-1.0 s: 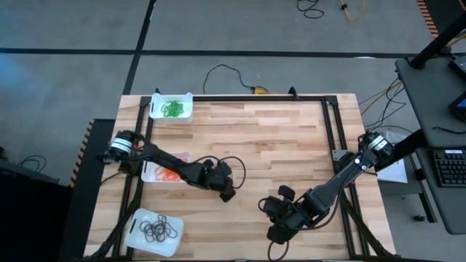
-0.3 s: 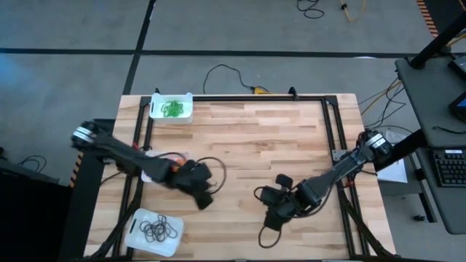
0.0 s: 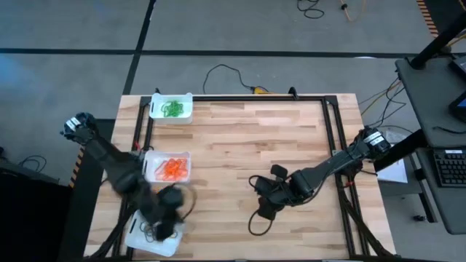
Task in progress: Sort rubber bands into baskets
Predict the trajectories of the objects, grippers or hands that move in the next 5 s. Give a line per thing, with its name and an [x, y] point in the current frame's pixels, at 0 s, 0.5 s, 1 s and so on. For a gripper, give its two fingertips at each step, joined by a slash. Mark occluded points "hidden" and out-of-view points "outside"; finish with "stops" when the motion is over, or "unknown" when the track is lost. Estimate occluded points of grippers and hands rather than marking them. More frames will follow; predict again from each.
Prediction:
robot's left gripper: [188, 218]/[188, 218] [157, 229]/[157, 229] [155, 224]/[157, 228] [178, 194]/[176, 203] [184, 142]/[185, 147] [183, 130]/[183, 138] [171, 126]/[173, 134] [178, 130]/[179, 137] [179, 135]/[180, 142] [182, 139]/[182, 147] [185, 145]/[185, 153]
robot's right gripper: [261, 194]/[261, 193] [252, 192]/[252, 191] [249, 195]/[249, 195] [237, 179]/[237, 179] [258, 147]/[258, 146] [259, 163]/[259, 163] [259, 161]/[259, 161] [273, 145]/[273, 145] [281, 148]/[281, 147] [292, 159]/[292, 159] [299, 155]/[299, 155]

